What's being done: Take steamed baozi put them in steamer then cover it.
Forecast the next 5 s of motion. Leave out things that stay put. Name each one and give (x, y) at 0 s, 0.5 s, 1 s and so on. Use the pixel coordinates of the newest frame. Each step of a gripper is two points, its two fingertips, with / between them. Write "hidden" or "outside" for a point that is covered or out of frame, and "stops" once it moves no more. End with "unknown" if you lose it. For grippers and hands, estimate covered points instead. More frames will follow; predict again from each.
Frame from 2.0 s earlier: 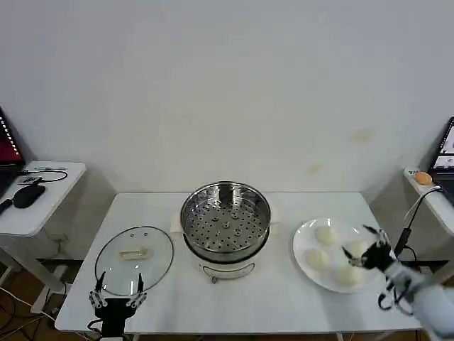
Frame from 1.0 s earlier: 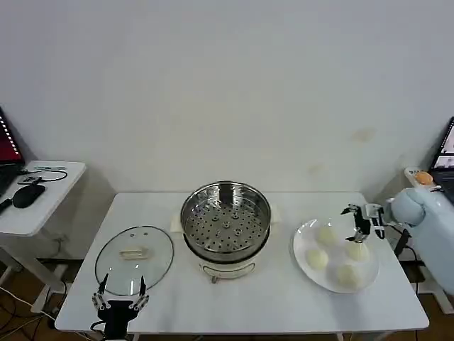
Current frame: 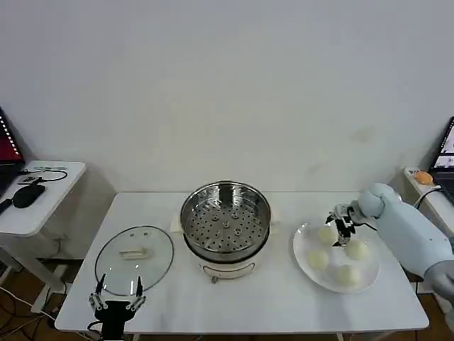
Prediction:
white baozi: (326, 235) (325, 234) (326, 224) (316, 193) (266, 168) (223, 188) (220, 201) stops
robot's left gripper: (110, 271)/(141, 273) (109, 271)/(140, 273) (110, 270)/(141, 273) (110, 271)/(141, 273) (102, 271)/(133, 272) (95, 271)/(127, 272) (94, 275)/(126, 275) (93, 276)/(125, 276) (94, 276)/(126, 276) (100, 275)/(132, 276) (118, 272)/(148, 277)
robot's right gripper: (329, 246)/(324, 227) (326, 244)/(322, 230) (328, 235)/(324, 220) (315, 203)/(309, 187) (266, 178)/(257, 163) (229, 196)/(214, 186) (227, 206)/(212, 201) (225, 206)/(209, 202) (228, 206)/(208, 202) (235, 194)/(214, 186) (289, 192)/(271, 175)

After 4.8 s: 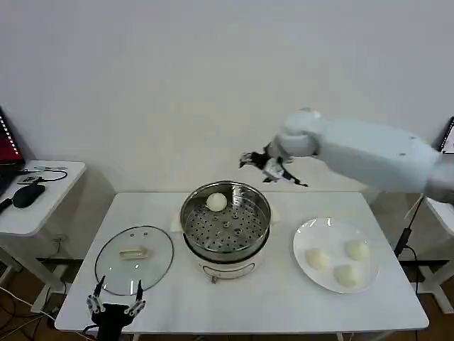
white baozi: (317, 259) (317, 259) (317, 259) (317, 259) (317, 259) (315, 259) (316, 259) (316, 259) (315, 257) (317, 240) (311, 214)
robot's left gripper: (110, 273)/(141, 276) (126, 270)/(156, 277) (131, 272)/(159, 281) (128, 275)/(156, 284) (126, 276)/(154, 284) (127, 276)/(155, 284) (128, 275)/(156, 284) (128, 275)/(156, 283) (127, 274)/(156, 283) (128, 273)/(156, 282) (127, 267)/(156, 276)
robot's right gripper: (262, 185)/(242, 172) (324, 218)/(310, 197) (336, 254)/(325, 232) (328, 264)/(319, 242) (316, 265)/(307, 245) (314, 265)/(306, 244) (320, 267)/(311, 246) (318, 270)/(309, 249) (316, 268)/(309, 251) (320, 260)/(314, 244) (314, 225)/(309, 208)

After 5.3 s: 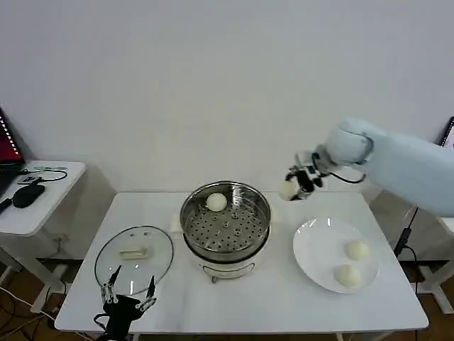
white baozi: (289, 190) (225, 198) (204, 220) (202, 224) stops
robot's left gripper: (126, 264)/(155, 272) (120, 258)/(150, 266) (117, 257)/(148, 264) (117, 257)/(147, 264) (118, 256)/(148, 264) (124, 258)/(154, 266) (130, 262)/(159, 272) (133, 266)/(161, 276) (131, 270)/(159, 280) stops
robot's right gripper: (287, 201)/(282, 184) (224, 211)/(219, 194) (203, 232)/(198, 215) (199, 236)/(194, 219) (202, 233)/(196, 212) (232, 223)/(225, 201) (296, 226)/(287, 203) (352, 263)/(343, 238) (362, 281)/(351, 257) (356, 288)/(346, 265) (353, 288)/(346, 269)

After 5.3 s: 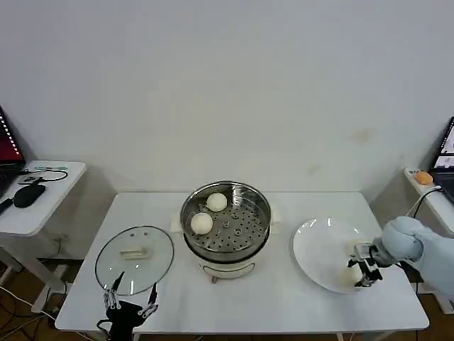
white baozi: (350, 276) (336, 235) (314, 197) (262, 191) (224, 222) (225, 234) (226, 240) stops
robot's left gripper: (129, 270)/(157, 279) (128, 268)/(156, 277) (124, 265)/(153, 274) (117, 268)/(146, 276) (112, 268)/(142, 276) (111, 268)/(141, 275) (111, 268)/(141, 276) (113, 266)/(143, 274) (116, 258)/(145, 267) (125, 250)/(155, 259) (124, 250)/(154, 258)
robot's right gripper: (353, 287)/(346, 270) (347, 258)/(342, 241) (317, 203)/(313, 186) (260, 199)/(251, 182) (229, 233)/(215, 220) (232, 244)/(217, 233) (240, 250)/(218, 237) (240, 239)/(219, 226) (266, 205)/(253, 184) (333, 225)/(326, 202) (363, 249)/(357, 226)

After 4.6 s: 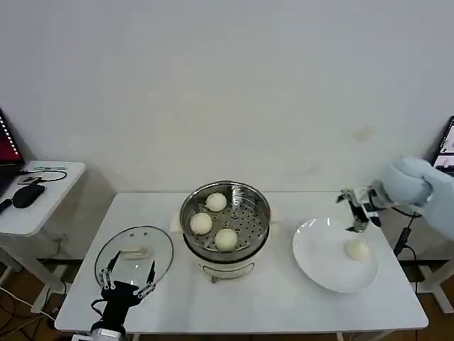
white baozi: (358, 249) (358, 249) (358, 249) (357, 249) (354, 245) (353, 229) (319, 192) (280, 192) (241, 201) (240, 213) (240, 215)
robot's left gripper: (126, 249)/(155, 258) (124, 249)/(153, 258) (120, 251)/(150, 259) (119, 253)/(148, 260) (117, 253)/(147, 261) (117, 253)/(146, 261) (117, 248)/(147, 256) (113, 244)/(144, 252) (109, 243)/(140, 250) stops
robot's right gripper: (343, 230)/(335, 207) (365, 253)/(359, 230) (367, 262)/(361, 240) (359, 260)/(355, 239) (355, 258)/(352, 243) (354, 246)/(351, 230) (318, 201)/(316, 184) (258, 195)/(257, 177) (237, 213)/(237, 196) (235, 223)/(235, 207) (237, 228)/(236, 206)

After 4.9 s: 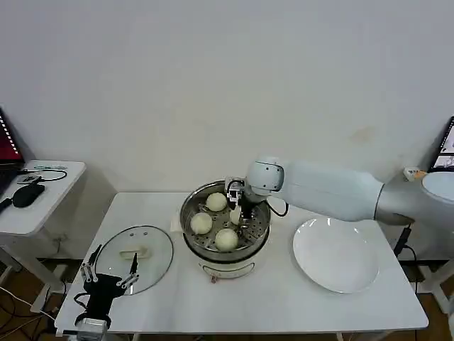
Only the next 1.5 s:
robot's right gripper: (236, 229)/(236, 207) (240, 215)/(240, 192) (241, 184)/(251, 161) (270, 178)/(293, 164)

